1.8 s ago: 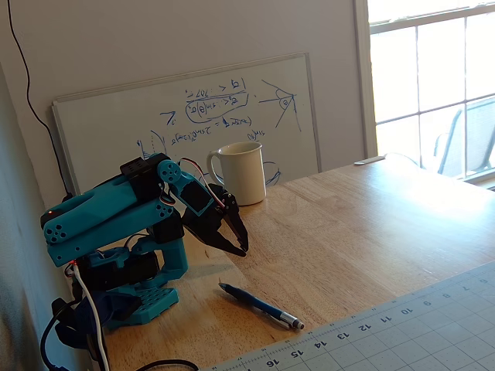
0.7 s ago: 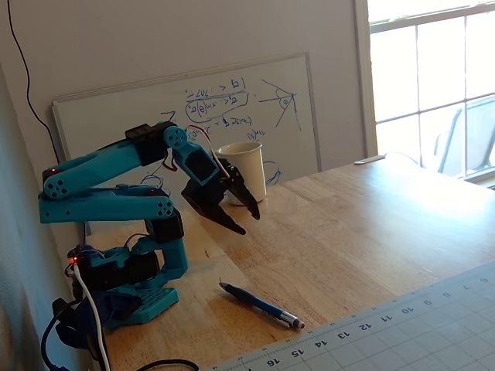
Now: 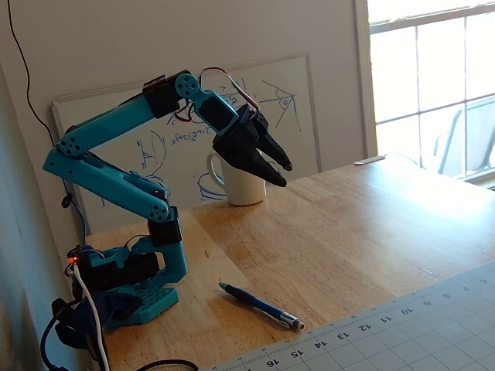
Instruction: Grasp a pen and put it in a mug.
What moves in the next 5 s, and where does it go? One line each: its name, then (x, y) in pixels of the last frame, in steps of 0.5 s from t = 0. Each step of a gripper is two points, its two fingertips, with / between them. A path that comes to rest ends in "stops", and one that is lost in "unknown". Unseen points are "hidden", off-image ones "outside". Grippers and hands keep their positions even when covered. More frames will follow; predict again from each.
blue pen: (261, 305) (261, 305) (261, 305) (261, 305) (261, 305) (261, 305) (261, 305) (266, 301) (282, 243) (289, 179) (275, 129)
black robot gripper: (285, 185)/(290, 169) (292, 195)/(293, 184) (265, 254)/(275, 240) (251, 270)/(268, 256) (240, 286)/(259, 272) (230, 301)/(250, 288) (256, 314)/(274, 297) (267, 308)/(275, 298) (286, 248)/(290, 240) (295, 182)/(295, 177) (282, 130)/(280, 125)

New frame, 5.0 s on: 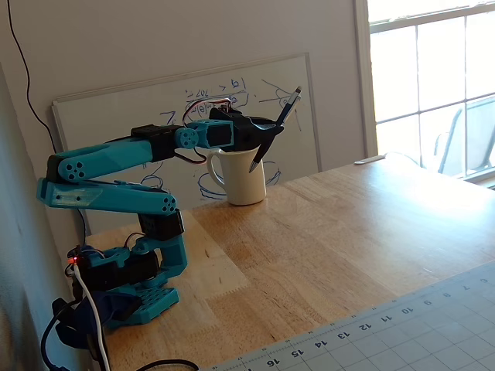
blue pen: (275, 129) (254, 105) (245, 104) (237, 104) (238, 115) (239, 134) (239, 160) (239, 165) stops
black robot gripper: (282, 130)/(280, 125) (261, 103)/(258, 100) (251, 102)/(247, 99) (241, 101)/(236, 99) (243, 113)/(238, 111) (252, 117)/(248, 114) (265, 114)/(265, 110) (278, 107)/(276, 100) (281, 145)/(281, 138) (271, 200)/(273, 192) (260, 229)/(263, 222)

